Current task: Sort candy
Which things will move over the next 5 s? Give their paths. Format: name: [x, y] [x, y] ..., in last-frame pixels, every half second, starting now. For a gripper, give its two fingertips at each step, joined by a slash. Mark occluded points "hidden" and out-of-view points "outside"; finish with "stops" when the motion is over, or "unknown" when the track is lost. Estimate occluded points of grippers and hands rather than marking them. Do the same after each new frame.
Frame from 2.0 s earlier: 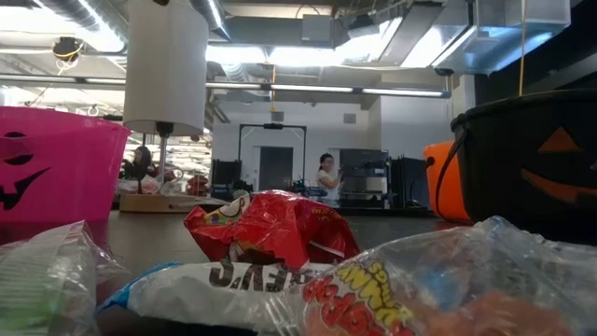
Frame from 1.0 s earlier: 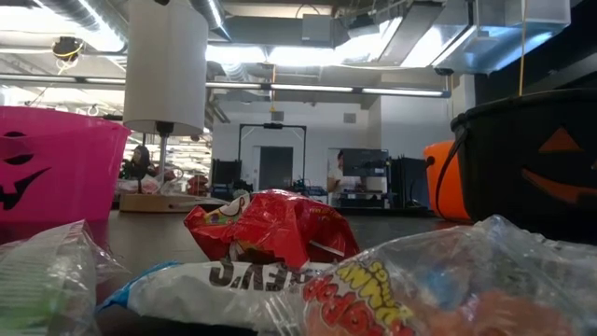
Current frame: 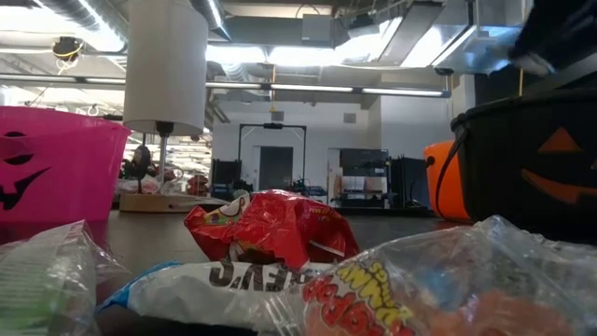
small red Skittles packet: hidden hidden hidden hidden hidden hidden hidden hidden hidden [522, 39] [415, 75]
small red Skittles packet: hidden hidden hidden hidden hidden hidden hidden hidden hidden [539, 58] [427, 88]
right gripper: [509, 58]/[530, 62] [515, 77]/[533, 82] [519, 91]/[535, 98] outside outside outside outside outside outside [548, 58]/[556, 51] [428, 94]/[437, 86]

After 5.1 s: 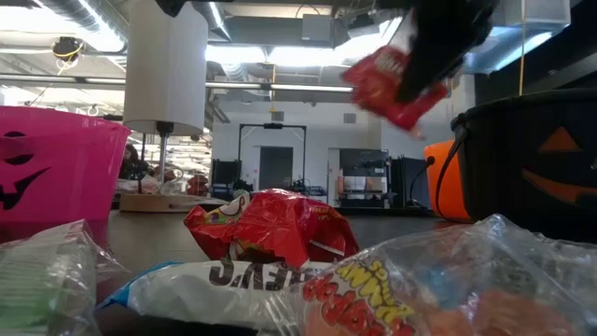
small red Skittles packet: [388, 84] [345, 175] [344, 196] [343, 218] hidden hidden hidden hidden [338, 232] [334, 232] [321, 187]
small red Skittles packet: [399, 95] [353, 186] [357, 202] [361, 218] [369, 222] [374, 223] stops
right gripper: [397, 103]/[407, 95] [353, 194]/[361, 188] [345, 200]/[355, 194] [337, 206]/[348, 200] [339, 222]/[351, 211] [336, 222]/[347, 210] [323, 194]/[329, 189] [331, 212]/[339, 204] [340, 230]/[349, 220] [344, 234]/[353, 227] [335, 189]/[343, 185]

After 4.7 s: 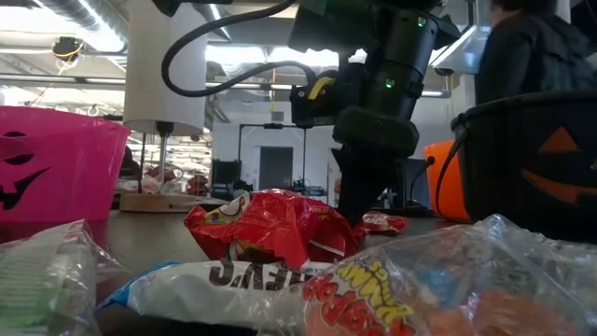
small red Skittles packet: [331, 232] [314, 157] [362, 80] [426, 81] [451, 117] hidden hidden hidden hidden hidden hidden
small red Skittles packet: [374, 222] [374, 222] [374, 222] [374, 222] [374, 222] [374, 222] [374, 222] [374, 222] [372, 221] [368, 218] [348, 176]
right gripper: [345, 231]/[353, 227] [328, 161]/[337, 157] [374, 83]/[383, 79] [437, 83]/[444, 81] [443, 101]/[449, 104] [396, 58]/[398, 74] [369, 73]/[368, 89] [372, 173]/[371, 170] [383, 220]/[381, 212] [384, 215]/[387, 211] [363, 172]/[370, 169]

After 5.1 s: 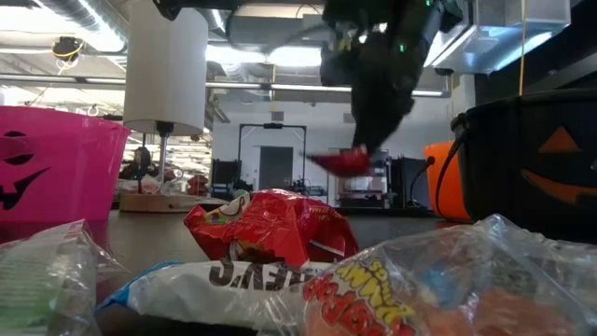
small red Skittles packet: [341, 162] [354, 105] [409, 94] [452, 104] hidden hidden hidden hidden hidden hidden hidden
left gripper: [170, 20]/[174, 20] [169, 21]/[174, 21] [169, 21]/[173, 21] [169, 21]/[173, 21] [169, 21]/[173, 21] [173, 22]/[178, 22] [160, 45]/[190, 51] [186, 166]/[253, 145] [224, 252]/[271, 208] outside outside
right gripper: [356, 158]/[364, 155] [369, 101]/[376, 103] [422, 90]/[428, 92] [465, 101]/[471, 102] [466, 100]/[474, 105] [435, 60]/[438, 75] [456, 29]/[460, 35] [459, 24]/[466, 26] [455, 25]/[464, 28] outside outside

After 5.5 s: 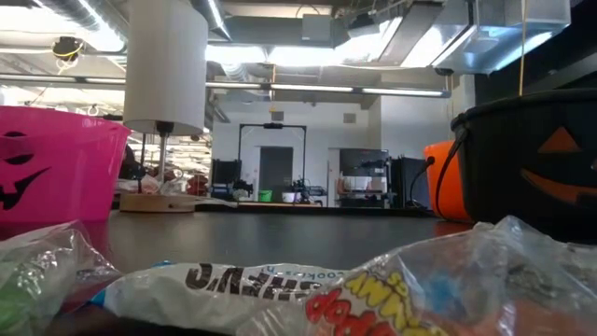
green candy in clear wrapper: [43, 276] [43, 276] [43, 276] [43, 276] [43, 276] [43, 276] [43, 276] [39, 277] [30, 277] [21, 278] [101, 42]
left gripper: outside outside outside outside outside outside outside outside outside [23, 313]/[63, 299] [86, 71]/[109, 61]
right gripper: outside outside outside outside outside [465, 68]/[472, 74] [475, 47]/[483, 50] [483, 31]/[492, 33] outside outside outside

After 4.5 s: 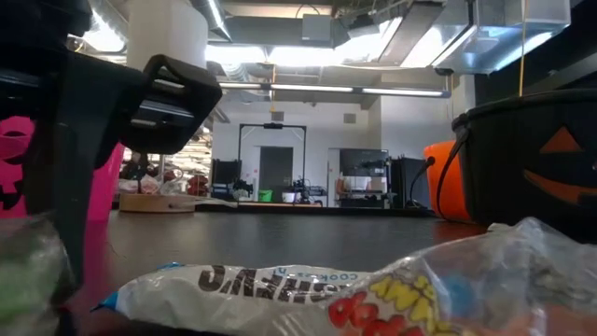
green candy in clear wrapper: [21, 278] [101, 42] [135, 17] hidden hidden hidden hidden hidden hidden hidden hidden
left gripper: [23, 313]/[63, 299] [86, 71]/[109, 61] [87, 55]/[97, 50] [58, 84]/[69, 86] outside outside outside [181, 11]/[186, 11] stops

